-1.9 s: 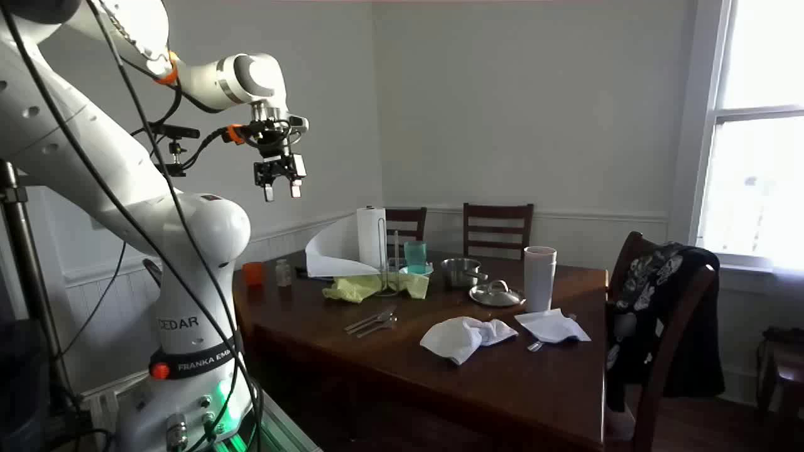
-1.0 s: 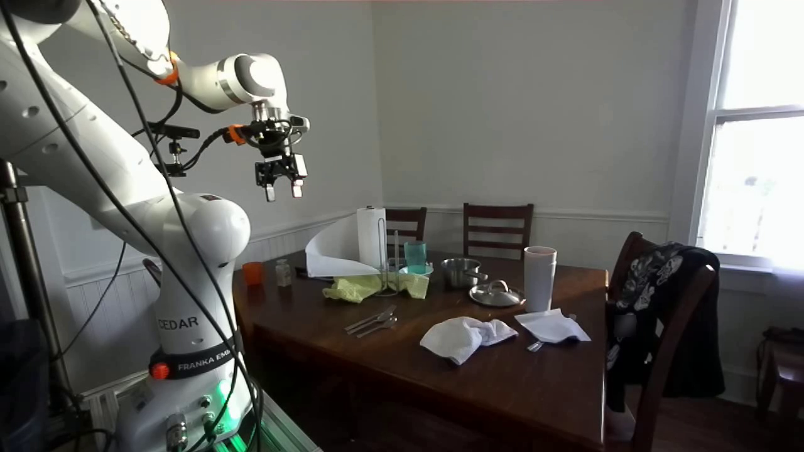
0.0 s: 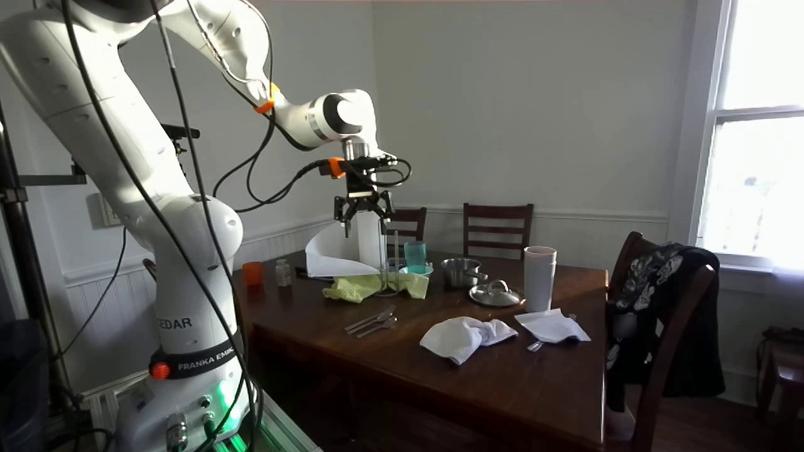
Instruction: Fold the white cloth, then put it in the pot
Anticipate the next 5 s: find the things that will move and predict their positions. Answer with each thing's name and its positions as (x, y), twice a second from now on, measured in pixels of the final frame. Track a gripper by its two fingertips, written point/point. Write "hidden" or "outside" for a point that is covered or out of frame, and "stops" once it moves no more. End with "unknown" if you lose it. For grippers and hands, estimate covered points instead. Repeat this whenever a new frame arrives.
white cloth: (466, 336) (466, 336) (466, 336) (466, 336) (466, 336) (467, 336) (468, 335) (470, 334) (465, 320) (397, 300) (396, 294)
gripper: (384, 234)/(352, 237) (425, 258)/(391, 265) (426, 261)/(392, 268) (445, 285)/(413, 294) (468, 303)/(439, 314) (480, 312)/(453, 325) (482, 323)/(457, 336) (475, 328)/(463, 333) (454, 305)/(452, 306) (396, 269)/(394, 268) (394, 261)/(392, 260)

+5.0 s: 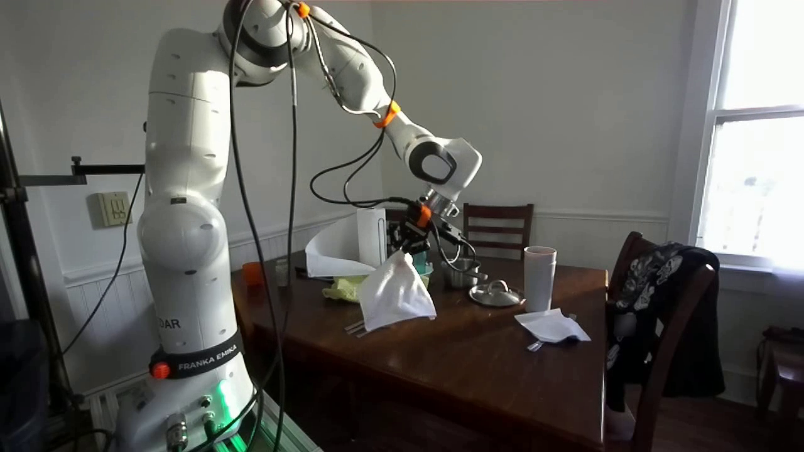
white cloth: (396, 294) (415, 320) (427, 335) (446, 345) (466, 347) (478, 346) (481, 344) (481, 344) (481, 344) (486, 346) (501, 349)
gripper: (394, 261)/(392, 260) (425, 305)/(424, 305) (447, 325)/(445, 324) (468, 344)/(466, 344) (490, 346)/(488, 346) (514, 348)/(502, 346) (505, 305)/(475, 305) (504, 301)/(470, 301) (495, 317)/(463, 321) (496, 338)/(470, 348) (504, 348)/(490, 359)

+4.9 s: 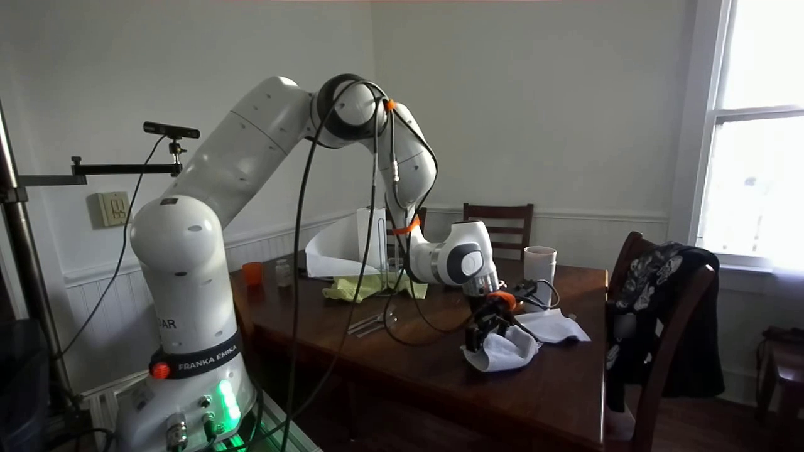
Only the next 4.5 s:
white cloth: (503, 350) (492, 340) (476, 321) (442, 288) (446, 265) (448, 250) (452, 252) (455, 257) (453, 263) (452, 266)
gripper: (504, 347)/(488, 359) (497, 348)/(491, 352) (466, 323)/(466, 324) (435, 292)/(435, 292) (440, 267)/(440, 267) (442, 247)/(442, 247) (446, 248)/(446, 248) (454, 253)/(452, 253) (465, 245)/(451, 249) (480, 233)/(457, 239)

